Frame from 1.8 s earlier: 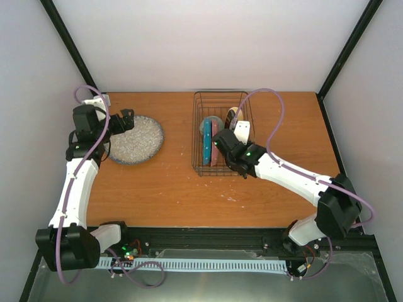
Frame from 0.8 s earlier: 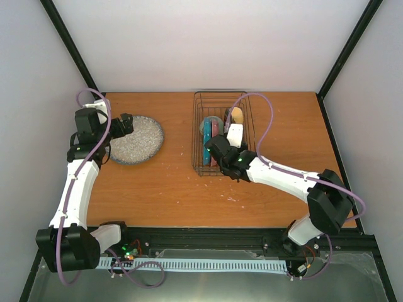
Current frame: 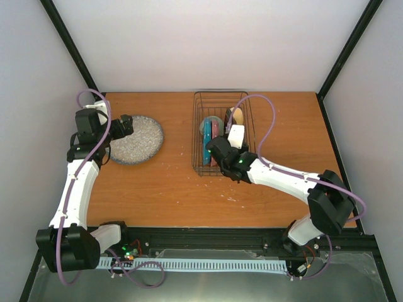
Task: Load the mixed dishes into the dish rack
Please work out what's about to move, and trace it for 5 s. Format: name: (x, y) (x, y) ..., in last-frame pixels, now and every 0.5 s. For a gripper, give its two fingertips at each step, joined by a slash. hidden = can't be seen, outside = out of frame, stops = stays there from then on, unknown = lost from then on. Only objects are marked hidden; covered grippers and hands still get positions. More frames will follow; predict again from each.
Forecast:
pink dotted plate: (214, 143) (216, 143) (218, 143) (219, 144) (221, 145) stops
dark-rimmed plate: (227, 134) (226, 138) (226, 141) (229, 142) (229, 142) (228, 143) (227, 143) (227, 143) (228, 143) (232, 142) (233, 142)
robot's left gripper: (109, 124)/(132, 118) (109, 124)/(131, 118) (108, 124)/(131, 118) (110, 125)/(131, 118) (108, 146)/(118, 135) (97, 158)/(107, 143) (103, 165)/(112, 150) stops
robot's right gripper: (234, 142)/(237, 142) (232, 141)/(234, 141) (232, 153)/(237, 153) (234, 156)/(246, 155) (247, 138)/(263, 138) (252, 133)/(269, 133) (238, 134)/(244, 133) (219, 139)/(221, 138) (213, 139)/(215, 139) (224, 133)/(225, 132) (227, 130)/(230, 129)

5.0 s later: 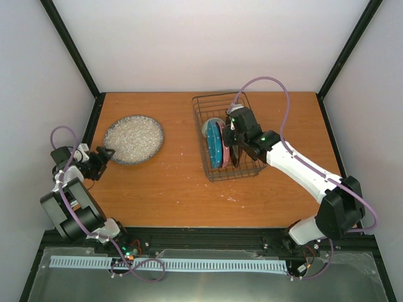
large speckled plate: (133, 140) (133, 140) (133, 140) (133, 140) (133, 140) (134, 139) (138, 136) (139, 138) (135, 127) (138, 110) (147, 112)
robot's left gripper: (106, 166)/(114, 151) (105, 167)/(114, 151) (106, 169)/(114, 153) (106, 174)/(115, 157) (114, 167)/(117, 154) (116, 159)/(117, 152) (122, 154)/(122, 153) (122, 155)/(122, 154) (117, 145)/(117, 144) (116, 132)/(116, 132) (121, 136)/(121, 135)
robot's right gripper: (227, 130)/(230, 129) (231, 128)/(241, 126) (229, 120)/(240, 118) (231, 122)/(242, 120) (233, 121)/(244, 119) (234, 120)/(245, 118) (234, 120)/(245, 118) (233, 121)/(243, 118) (222, 121)/(233, 118) (195, 125)/(206, 121) (187, 120)/(193, 118)

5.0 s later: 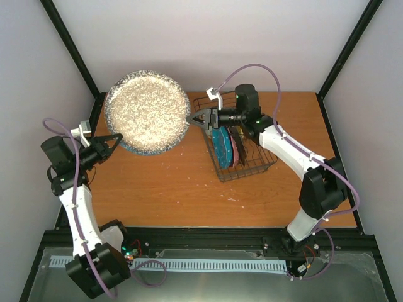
large speckled plate: (147, 113) (147, 112) (146, 112) (152, 121) (169, 111) (203, 102) (238, 95) (259, 89) (270, 98) (276, 115) (276, 122)
robot's left gripper: (121, 136)/(121, 135) (122, 137)/(122, 137) (120, 136)/(120, 135) (118, 136)/(122, 132) (106, 135)/(117, 125) (107, 143)/(117, 132) (109, 148)/(119, 136) stops
robot's right gripper: (187, 120)/(193, 118) (181, 115)/(183, 116) (177, 116)/(177, 116) (181, 125)/(182, 125) (196, 115)/(197, 115) (231, 103)/(232, 103) (260, 107)/(262, 107) (278, 104)/(280, 104) (291, 107)/(293, 108) (297, 127)/(299, 127) (295, 134)/(297, 134)

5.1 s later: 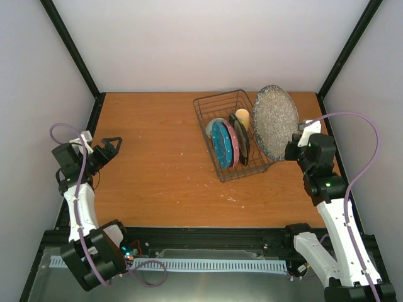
large speckled plate: (276, 123) (271, 126) (262, 128) (261, 128) (255, 134) (258, 139) (261, 142) stops
wire dish rack: (234, 136) (234, 136) (234, 136) (234, 137) (236, 140) (238, 143) stops
teal dotted plate: (222, 145) (222, 145) (222, 145) (222, 145) (223, 148) (224, 152) stops
pink dotted plate: (230, 145) (230, 145) (230, 145) (230, 145) (231, 148) (232, 152) stops
dark-rimmed plate: (239, 140) (239, 140) (239, 140) (240, 140) (241, 144) (243, 148) stops
pale green bowl: (217, 128) (217, 128) (217, 129) (218, 129) (220, 132) (223, 135) stops
robot's left gripper: (109, 150)/(120, 139) (108, 150)/(120, 139) (108, 150)/(120, 139) (108, 150)/(120, 139) (108, 150)/(120, 140) (108, 150)/(120, 140) (108, 150)/(120, 140) (108, 151)/(120, 140) (129, 142)/(144, 137) (175, 139)/(187, 138) (179, 138)/(194, 138)
robot's right gripper: (295, 134)/(297, 135) (290, 138)/(292, 138) (277, 137)/(279, 137) (277, 139)/(279, 139) (270, 145)/(272, 145) (271, 154)/(273, 154) (264, 152)/(278, 152) (271, 138)/(292, 140) (262, 125)/(289, 125) (248, 130)/(275, 127) (250, 135)/(276, 133)

